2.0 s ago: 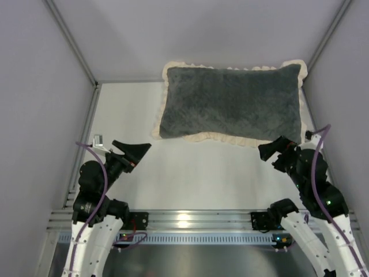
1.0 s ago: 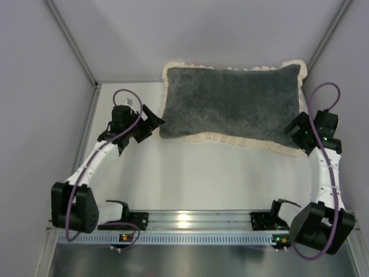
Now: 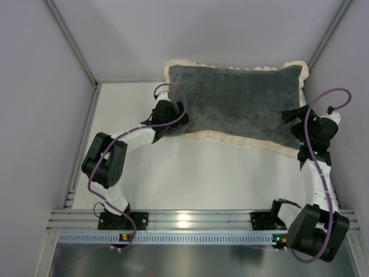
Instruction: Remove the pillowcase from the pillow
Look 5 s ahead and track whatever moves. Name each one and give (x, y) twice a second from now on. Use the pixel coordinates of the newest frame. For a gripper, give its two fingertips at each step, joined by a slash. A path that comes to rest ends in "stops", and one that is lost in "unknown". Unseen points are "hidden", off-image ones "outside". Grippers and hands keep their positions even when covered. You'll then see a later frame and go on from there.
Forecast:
grey and white ruffled pillowcase: (234, 106) (236, 107) (202, 116) (200, 117) (199, 114) (197, 113) (196, 126) (202, 153) (204, 153) (200, 165) (212, 143)
robot's left gripper: (170, 121)/(186, 117) (173, 117)/(173, 117) (145, 131)/(145, 131) (146, 137)/(147, 137) (148, 137)/(148, 137) (149, 137)/(149, 137) (145, 129)/(146, 129) (137, 137)/(137, 137) (141, 135)/(141, 135) (139, 130)/(139, 130) (146, 121)/(163, 112)
robot's right gripper: (284, 112)/(296, 126) (282, 118)/(294, 131) (248, 137)/(261, 146) (243, 149)/(257, 156) (248, 142)/(263, 149) (249, 135)/(250, 135) (253, 128)/(254, 128) (274, 142)/(275, 143) (275, 131)/(276, 131) (271, 136)/(272, 137) (237, 101)/(256, 106)

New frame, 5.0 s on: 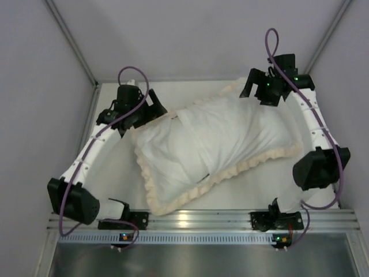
robot's left gripper: (148, 120)/(165, 111) (133, 128)/(152, 120) (126, 126)/(145, 120) (156, 155)/(174, 153) (164, 165)/(184, 165) (166, 173)/(166, 173) (159, 176)/(159, 176) (158, 177)/(158, 177) (157, 178)/(157, 178) (157, 181)/(157, 181) (157, 182)/(157, 182)
robot's right gripper: (240, 97)/(259, 103) (211, 143)/(228, 141) (205, 166)/(223, 161) (195, 164)/(214, 160) (193, 165)/(212, 161) (193, 165)/(212, 161) (194, 166)/(213, 161) (168, 183)/(186, 169) (167, 181)/(188, 171) (168, 177)/(190, 168) (168, 180)/(188, 171)

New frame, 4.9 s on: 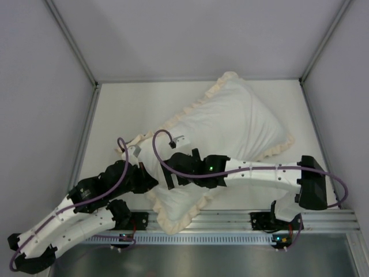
grey and white ruffled pillowcase: (210, 149) (211, 150) (213, 152) (213, 148) (205, 142) (201, 143) (201, 144) (201, 144) (201, 144) (204, 143) (205, 143)
white pillow: hidden hidden hidden (213, 147) (205, 143) (201, 145) (201, 145) (201, 145) (201, 145) (204, 144) (205, 143)
robot's left gripper: (157, 182)/(157, 182) (157, 184)/(157, 184) (156, 184)/(156, 184) (162, 182)/(162, 182) (168, 182)/(168, 182) (170, 192)/(170, 192) stops
robot's right gripper: (168, 180)/(189, 170) (162, 185)/(180, 177) (169, 179)/(170, 178) (177, 161)/(178, 161) (185, 142)/(185, 142) (188, 118)/(188, 118) (185, 166)/(197, 160) (192, 176)/(208, 174) (187, 181)/(208, 179) (177, 189)/(198, 184) (176, 186)/(177, 185)

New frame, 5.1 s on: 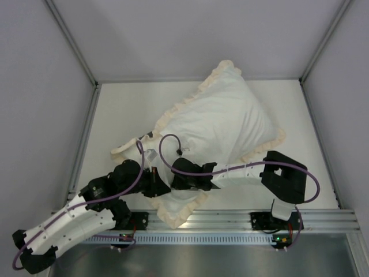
grey and white ruffled pillowcase: (205, 143) (206, 134) (210, 123) (209, 126) (209, 127) (209, 128) (209, 128) (209, 131) (219, 133) (225, 141) (225, 141)
white pillow: (205, 143) (206, 135) (210, 124) (209, 126) (209, 127) (209, 127) (209, 125) (211, 124) (222, 135) (225, 141) (225, 141)
robot's left gripper: (170, 190)/(170, 190) (172, 194)/(174, 195) (165, 192)/(179, 192) (162, 171)/(179, 167) (168, 169)/(170, 168) (172, 174)/(172, 174) (167, 176)/(167, 176) (164, 173)/(164, 173) (169, 170)/(171, 169) (154, 178)/(170, 175) (176, 153)/(195, 153)
robot's right gripper: (174, 184)/(175, 184) (178, 168)/(179, 168) (169, 151)/(170, 151) (172, 154)/(173, 154) (173, 155)/(174, 155) (173, 154)/(174, 155) (176, 142)/(177, 143) (199, 133)/(199, 133) (220, 163)/(221, 164) (224, 175)/(224, 175) (222, 180)/(223, 180)

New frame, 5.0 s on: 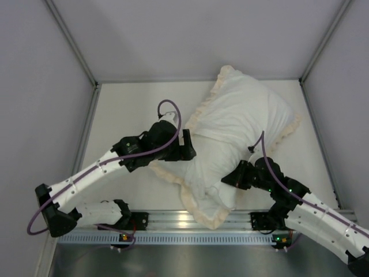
grey and white ruffled pillowcase: (225, 141) (225, 141) (225, 141) (220, 144) (208, 150) stops
white pillow: (225, 141) (225, 141) (225, 141) (221, 142) (211, 145) (211, 145) (211, 147) (212, 147) (212, 147) (212, 147) (215, 145)
robot's left gripper: (175, 154)/(194, 153) (184, 143)/(203, 144) (187, 147)/(193, 147) (176, 151)/(176, 151) (161, 168)/(161, 168) (164, 172)/(164, 172) (170, 178)/(170, 178) (175, 179)/(175, 179) (174, 180)/(174, 180) (176, 181)/(176, 181) (180, 178)/(180, 178)
robot's right gripper: (223, 180)/(223, 180) (222, 181)/(223, 181) (224, 181)/(225, 181) (227, 182)/(227, 182) (234, 176)/(234, 176) (229, 172)/(242, 175) (206, 161)/(222, 157) (177, 177)/(197, 175) (178, 176)/(190, 176) (186, 175)/(186, 175) (199, 159)/(199, 159)

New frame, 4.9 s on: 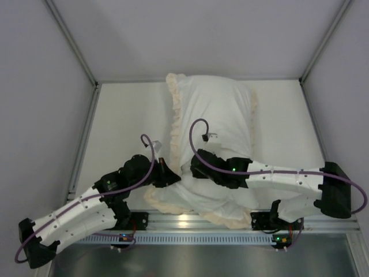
grey and white ruffled pillowcase: (209, 151) (211, 147) (212, 142) (212, 141) (212, 141) (214, 138) (217, 132) (221, 126) stops
white pillow: (214, 146) (218, 143) (221, 142) (221, 142) (221, 143) (220, 138) (218, 131) (216, 126) stops
robot's left gripper: (180, 179)/(180, 179) (182, 179)/(182, 179) (180, 158)/(180, 158) (167, 155)/(182, 150) (183, 180)/(187, 180) (224, 198)/(227, 199) (170, 166)/(179, 163) (160, 155)/(177, 150) (178, 187)/(193, 186) (185, 186)/(201, 185) (187, 182)/(198, 180)
robot's right gripper: (192, 166)/(193, 166) (210, 145)/(211, 145) (217, 165)/(218, 165) (205, 174)/(217, 170) (235, 133)/(249, 135) (256, 139)/(261, 141) (211, 182)/(214, 181) (221, 161)/(236, 161) (230, 149)/(251, 154) (230, 151)/(249, 155) (229, 154)/(247, 158)

